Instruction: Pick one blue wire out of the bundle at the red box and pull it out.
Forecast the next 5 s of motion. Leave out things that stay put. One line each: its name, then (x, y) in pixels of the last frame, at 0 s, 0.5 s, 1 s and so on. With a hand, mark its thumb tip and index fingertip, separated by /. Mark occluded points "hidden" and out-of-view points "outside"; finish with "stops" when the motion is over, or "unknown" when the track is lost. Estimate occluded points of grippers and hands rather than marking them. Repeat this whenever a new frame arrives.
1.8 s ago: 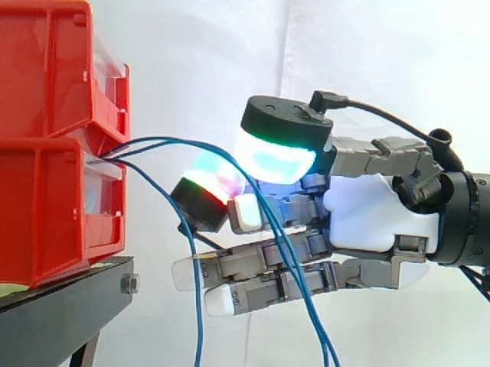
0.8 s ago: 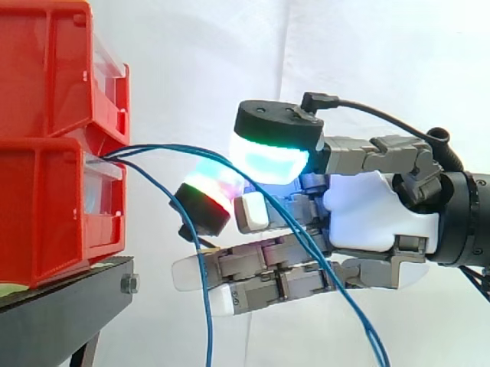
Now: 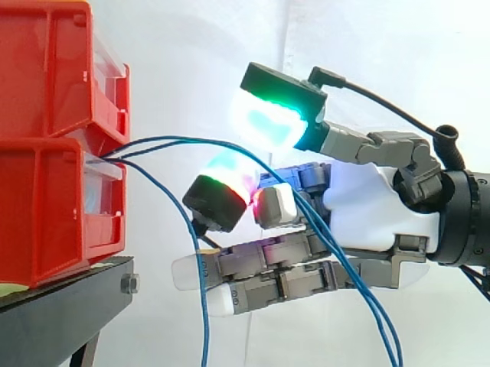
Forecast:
blue wire: (283, 185) (281, 182) (277, 184) (273, 187) (273, 185) (275, 183) (274, 178) (270, 169) (268, 167) (267, 167) (274, 169)
blue wire: (284, 183) (282, 180) (278, 183) (275, 186) (277, 185) (281, 184) (280, 180) (278, 173) (275, 170) (273, 170) (280, 171)
five-fingered robot hand: (246, 128)/(240, 163) (249, 140)/(237, 158) (246, 147)/(231, 160) (244, 145)/(227, 163) (250, 125)/(231, 160) (256, 124)/(233, 159) (257, 126)/(236, 156) (253, 137)/(241, 151) (253, 136)/(240, 149) (254, 138)/(240, 148) (254, 134)/(240, 148)

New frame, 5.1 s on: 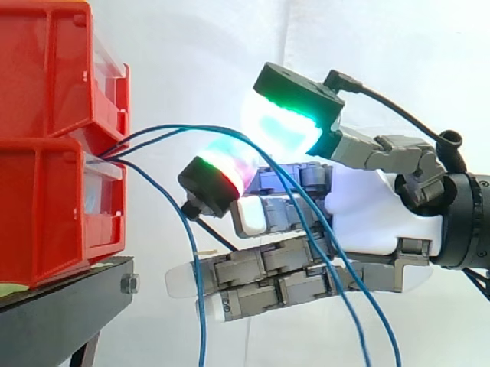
blue wire: (275, 169) (278, 170) (280, 171) (268, 172) (266, 178) (271, 181) (276, 173) (273, 173) (270, 175) (269, 170) (268, 155)
blue wire: (281, 171) (282, 171) (283, 171) (276, 175) (271, 182) (274, 180) (279, 173) (278, 175) (276, 177) (277, 174) (283, 161)
five-fingered robot hand: (254, 133)/(240, 148) (254, 132)/(241, 149) (253, 131)/(243, 150) (249, 138)/(237, 151) (246, 143)/(234, 158) (253, 124)/(235, 158) (254, 130)/(243, 155) (253, 138)/(242, 157) (252, 143)/(241, 159) (254, 141)/(241, 155) (259, 130)/(243, 141)

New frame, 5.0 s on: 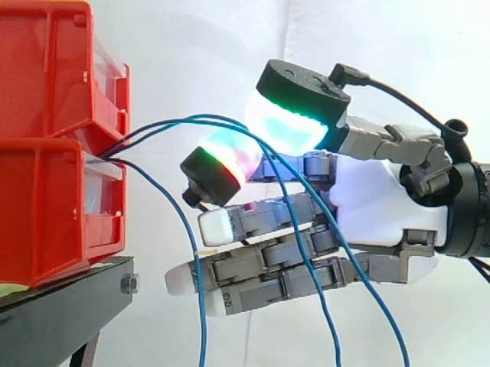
blue wire: (268, 155) (275, 168) (282, 167) (299, 157) (313, 154) (317, 150) stops
blue wire: (283, 161) (272, 177) (264, 193) (248, 212) (232, 231) (211, 233) (202, 235) (207, 237) stops
five-fingered robot hand: (259, 130)/(243, 141) (271, 148)/(257, 157) (281, 154)/(268, 160) (304, 149)/(293, 157) (320, 150)/(309, 159) (319, 139)/(306, 151) (318, 135)/(305, 146) stops

